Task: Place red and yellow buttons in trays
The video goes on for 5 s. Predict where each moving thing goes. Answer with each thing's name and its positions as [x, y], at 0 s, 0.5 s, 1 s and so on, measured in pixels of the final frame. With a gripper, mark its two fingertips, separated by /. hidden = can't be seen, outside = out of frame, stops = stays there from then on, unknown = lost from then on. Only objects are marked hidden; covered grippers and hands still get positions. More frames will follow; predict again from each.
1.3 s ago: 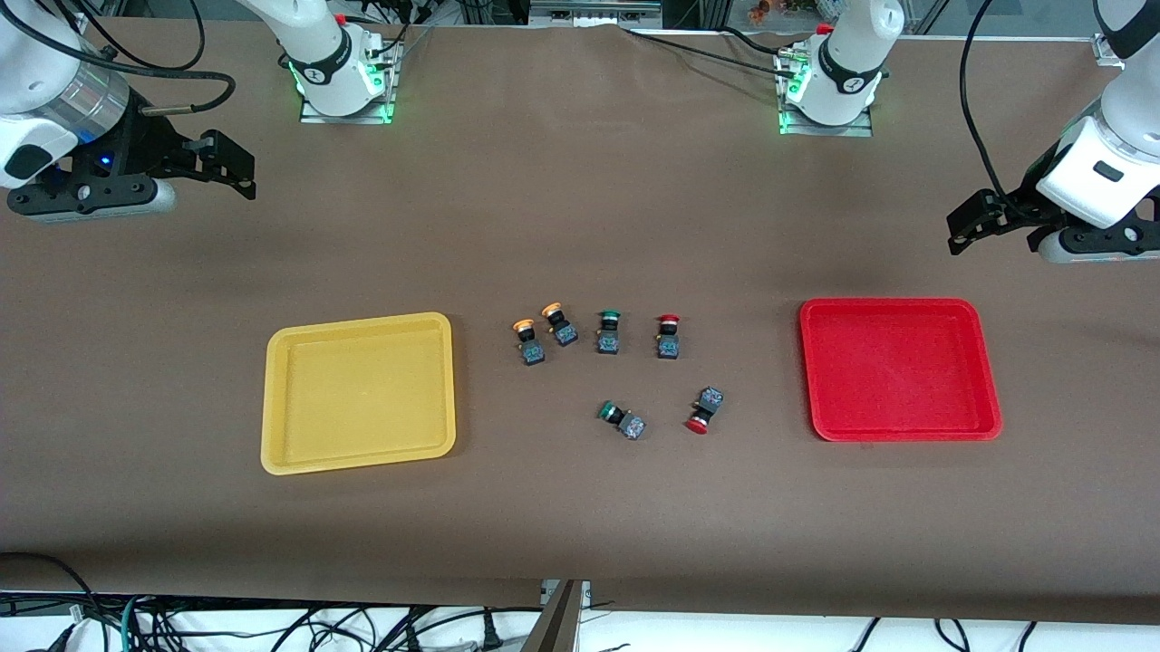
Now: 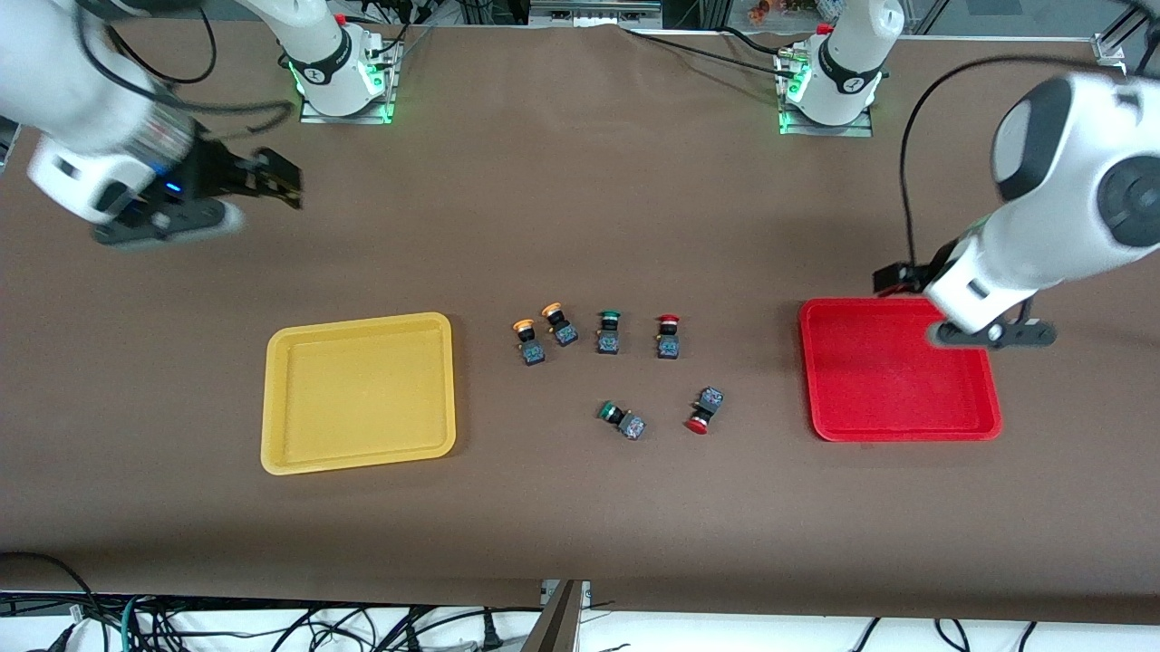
yellow push button: [527, 340] [527, 340] hidden hidden hidden hidden hidden hidden [384, 393] [384, 393] hidden
red push button: [703, 409] [703, 409] [703, 409] [705, 411] [707, 413] hidden hidden hidden [892, 371] stops
robot's left gripper: [881, 292]/[945, 292] [742, 388]/[797, 401] [703, 412]/[752, 429] [680, 400]/[723, 417] [700, 406]/[721, 414] [827, 379]/[853, 385] [870, 371]/[907, 376] [811, 347]/[867, 358] [702, 340]/[753, 344] [652, 339]/[701, 337] [643, 340]/[686, 340]
robot's right gripper: [227, 218]/[296, 206] [440, 314]/[494, 302] [491, 340]/[539, 330] [506, 347]/[549, 339] [516, 350]/[538, 345] [469, 364]/[490, 358] [371, 398]/[405, 385] [485, 345]/[533, 332] [539, 331]/[585, 321] [542, 331]/[571, 325] [493, 346]/[513, 340]

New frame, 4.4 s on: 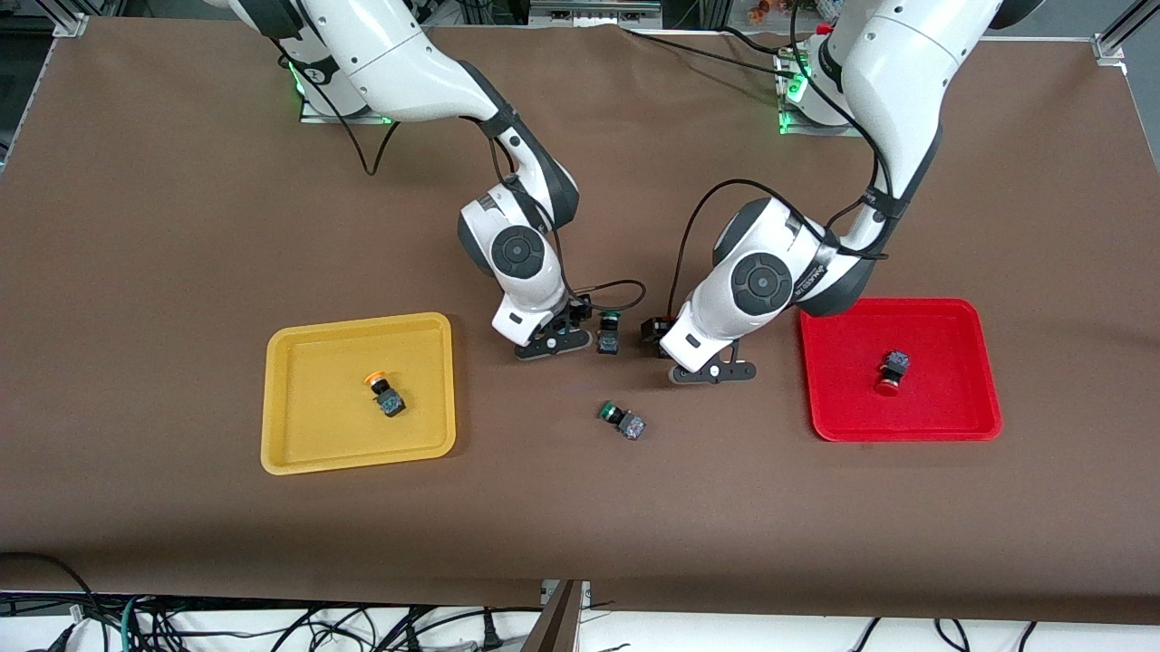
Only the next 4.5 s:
robot's left gripper: [654, 337]/[702, 335] [642, 341]/[687, 340] [656, 341]/[675, 341] [659, 340]/[677, 339] [754, 343]/[774, 341] [855, 365]/[875, 368] [853, 372]/[903, 381] [975, 286]/[1059, 290] [1013, 244]/[1098, 245] [962, 248]/[1034, 250]
robot's right gripper: [540, 330]/[575, 323] [507, 340]/[528, 336] [412, 370]/[432, 363] [396, 377]/[438, 362] [356, 362]/[413, 346] [258, 260]/[325, 247] [237, 232]/[305, 222] [224, 235]/[292, 225] stops

